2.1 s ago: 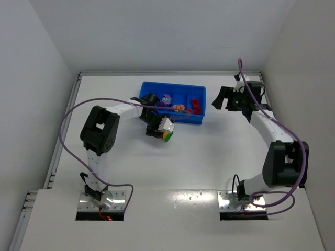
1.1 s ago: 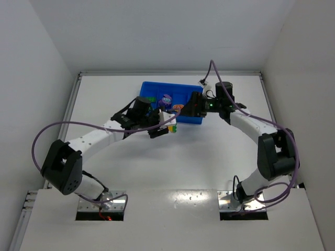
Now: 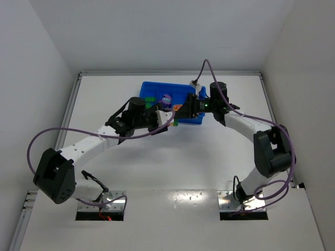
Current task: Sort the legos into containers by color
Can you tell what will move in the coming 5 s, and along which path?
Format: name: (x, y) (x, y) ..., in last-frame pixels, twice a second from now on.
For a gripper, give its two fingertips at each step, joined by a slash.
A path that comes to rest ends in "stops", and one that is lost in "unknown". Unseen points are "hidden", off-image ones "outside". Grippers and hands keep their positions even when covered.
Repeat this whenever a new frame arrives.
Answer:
green lego brick: (176, 121) (175, 121) (175, 121) (182, 118) (187, 113) (172, 97) (154, 93) (149, 99) stops
yellow lego brick: (172, 121) (172, 121) (172, 121) (167, 123) (165, 123) (158, 117) (148, 113) (144, 112) (146, 112) (150, 114) (156, 116)
red lego piece with flower print: hidden hidden (166, 120) (163, 120) (162, 118) (154, 112) hidden hidden hidden (147, 113) (151, 114)
robot's left gripper: (165, 113)/(168, 127) (164, 113)/(167, 126) (163, 115)/(166, 129) (160, 115)/(164, 128) (155, 117)/(159, 130) (150, 113)/(155, 126) (134, 108)/(142, 119) (131, 109)/(139, 120) (134, 108)/(142, 120) (139, 110)/(146, 122) (146, 111)/(152, 124)
robot's right gripper: (172, 116)/(175, 117) (173, 116)/(174, 116) (174, 119)/(175, 119) (179, 117)/(180, 117) (185, 114)/(187, 115) (174, 83)/(177, 83) (148, 90)/(151, 90) (146, 92)/(154, 92) (150, 97)/(154, 96) (153, 109)/(156, 107) (153, 110)/(156, 108)

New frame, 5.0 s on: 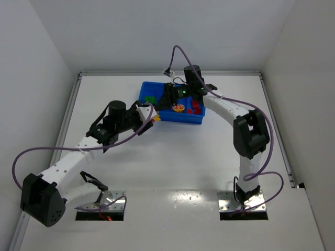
yellow lego brick: (156, 116) (157, 115) (169, 104) (171, 106) (168, 113) (166, 113) (165, 113) (165, 113) (169, 108) (179, 103) (182, 106)
red lego piece with flower print: (151, 115) (152, 114) (162, 104) (164, 106) (160, 113) (159, 114) (159, 114) (158, 114) hidden hidden hidden
robot's left gripper: (146, 111)/(152, 124) (146, 109)/(153, 122) (145, 115)/(146, 116) (141, 109)/(150, 125) (150, 106)/(158, 124) (155, 108)/(161, 127) (156, 107)/(162, 123) (156, 108)/(161, 122) (152, 116)/(156, 129) (150, 112)/(156, 124) (149, 109)/(156, 121)
robot's right gripper: (153, 110)/(156, 108) (153, 111)/(154, 110) (166, 102)/(167, 101) (176, 96)/(177, 96) (166, 110)/(167, 110) (163, 108)/(164, 108) (161, 110)/(162, 110) (161, 110)/(161, 110) (170, 103)/(171, 103) (177, 97)/(180, 96) (180, 104)/(184, 103)

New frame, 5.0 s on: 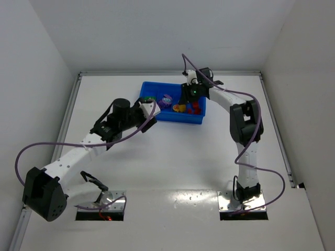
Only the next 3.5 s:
red lego piece with flower print: hidden (155, 110) (171, 89) (182, 93) hidden (194, 103) stops
robot's left gripper: (148, 108)/(155, 121) (153, 106)/(160, 117) (170, 86)/(177, 95) (185, 93)/(192, 100) (192, 98)/(199, 105) (190, 99)/(200, 108) (186, 80)/(198, 90) (113, 96)/(130, 97)
robot's right gripper: (180, 103)/(184, 102) (173, 99)/(185, 95) (206, 90)/(225, 87) (220, 97)/(239, 95) (224, 96)/(243, 96) (225, 98)/(243, 98) (216, 101)/(233, 100) (215, 99)/(231, 99)

